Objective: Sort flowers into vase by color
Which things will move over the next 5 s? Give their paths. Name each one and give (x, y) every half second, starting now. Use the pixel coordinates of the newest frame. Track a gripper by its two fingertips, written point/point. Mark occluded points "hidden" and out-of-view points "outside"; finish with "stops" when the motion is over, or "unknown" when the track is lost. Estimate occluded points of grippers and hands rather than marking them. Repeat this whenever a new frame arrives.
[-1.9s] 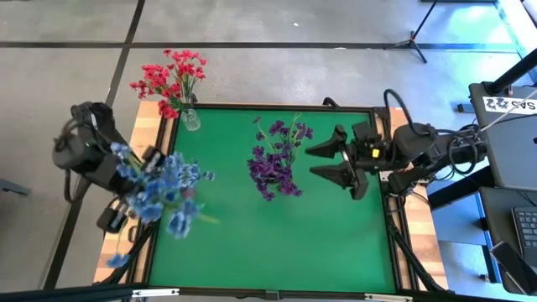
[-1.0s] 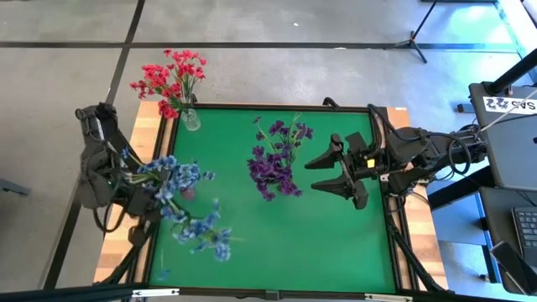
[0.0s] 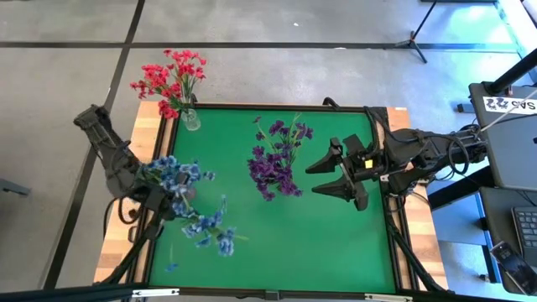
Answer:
blue flower bunch: (202, 225) (175, 181) (187, 122) (210, 96) (220, 102) (209, 117) (197, 120) (186, 119) (175, 118) (160, 119) (127, 102)
robot's left gripper: (199, 219)/(199, 220) (174, 198)/(174, 198) (201, 141)/(201, 141) (212, 118)/(212, 118) (217, 120)/(217, 120) (203, 133)/(203, 133) (184, 146)/(184, 146) (178, 139)/(178, 139) (173, 144)/(173, 144) (162, 142)/(162, 142) (146, 130)/(146, 130)
robot's right gripper: (311, 189)/(306, 172) (312, 179)/(305, 163) (310, 175)/(305, 155) (304, 158)/(302, 140) (304, 160)/(302, 142) (305, 165)/(302, 146) (304, 159)/(302, 142) (297, 163)/(295, 145) (295, 163)/(294, 146) (295, 149)/(296, 132) (275, 140)/(278, 123)

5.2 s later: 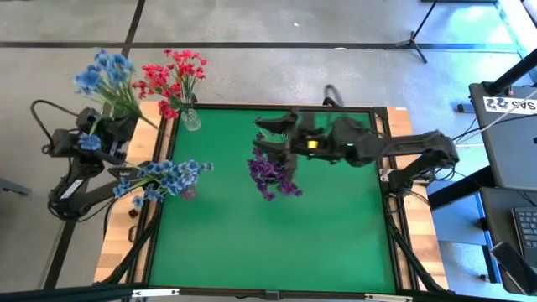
blue flower bunch: (109, 91) (154, 76) (191, 64) (196, 64) (200, 77) (203, 94) (194, 106) (178, 115) (161, 126) (141, 143) (127, 157)
robot's left gripper: (140, 114)/(140, 114) (180, 92)/(180, 92) (209, 90)/(209, 90) (212, 87)/(212, 88) (221, 104)/(220, 105) (221, 107)/(218, 112) (220, 113)/(218, 117) (211, 115)/(211, 115) (172, 138)/(172, 138) (125, 168)/(125, 168) (146, 171)/(145, 171)
robot's right gripper: (255, 140)/(257, 123) (233, 135)/(239, 119) (222, 124)/(226, 114) (225, 118)/(225, 117) (240, 137)/(240, 137) (255, 146)/(255, 146) (255, 145)/(255, 145) (255, 144)/(255, 140) (268, 123)/(271, 110) (271, 117)/(276, 105) (276, 107)/(284, 96)

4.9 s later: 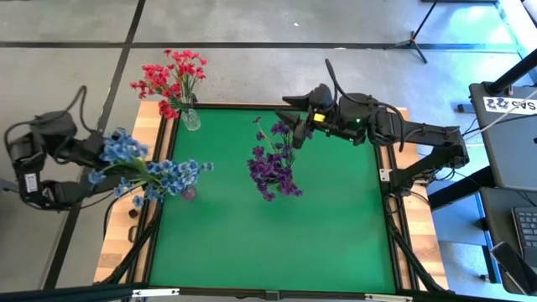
blue flower bunch: (124, 156) (139, 159) (151, 162) (154, 164) (154, 160) (156, 162) (160, 168) (160, 174) stops
robot's left gripper: (139, 171)/(139, 171) (156, 169)/(156, 169) (155, 169)/(155, 169) (159, 172)/(159, 172) (158, 168)/(158, 169) (158, 170)/(158, 171) (165, 176)/(164, 177) (165, 176)/(164, 181) (165, 175)/(163, 183) (159, 175)/(157, 184) (150, 174)/(148, 182)
robot's right gripper: (275, 110)/(282, 99) (276, 108)/(284, 96) (276, 103)/(285, 92) (277, 102)/(286, 91) (278, 101)/(286, 90) stops

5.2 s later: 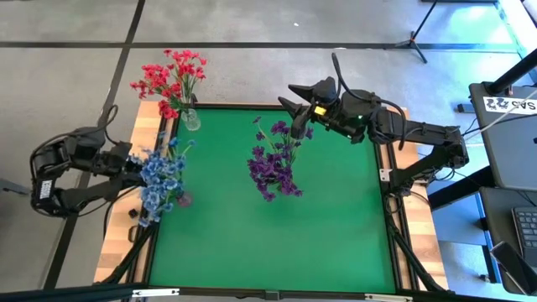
robot's left gripper: (151, 175)/(149, 183) (156, 172)/(156, 179) (148, 177)/(146, 184) (137, 167)/(136, 174) (116, 149)/(113, 158) (102, 162)/(96, 174) (132, 188)/(125, 201) (115, 176)/(107, 188) (88, 150)/(79, 162) (108, 174)/(98, 185) (93, 185)/(83, 196)
robot's right gripper: (279, 96)/(289, 86) (280, 93)/(290, 83) (280, 93)/(289, 83) (280, 93)/(289, 83) (281, 95)/(289, 87) (288, 119)/(289, 118) (308, 143)/(308, 143) (309, 149)/(309, 149) (311, 142)/(311, 142) (311, 134)/(311, 134) (310, 136)/(310, 136)

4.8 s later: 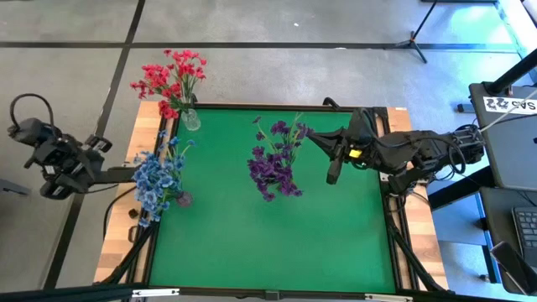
robot's left gripper: (97, 181)/(87, 192) (76, 185)/(68, 195) (67, 174)/(60, 184) (79, 173)/(72, 184) (96, 185)/(84, 190) (99, 196)/(88, 200) (91, 210)/(82, 210) (91, 216)/(81, 213) (94, 219)/(85, 216) stops
robot's right gripper: (309, 135)/(309, 135) (310, 137)/(310, 137) (312, 138)/(312, 137) (314, 137)/(314, 136) (313, 137)/(314, 137) (313, 140)/(313, 140) (313, 140)/(313, 140) (314, 137)/(314, 137) (305, 141)/(305, 141) (324, 131)/(324, 131) (352, 139)/(352, 139)

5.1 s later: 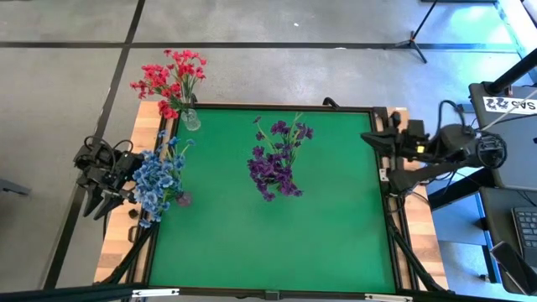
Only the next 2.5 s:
robot's right gripper: (358, 138)/(358, 138) (371, 137)/(371, 137) (369, 138)/(370, 138) (347, 160)/(347, 160) (336, 171)/(336, 171) (336, 170)/(336, 170)

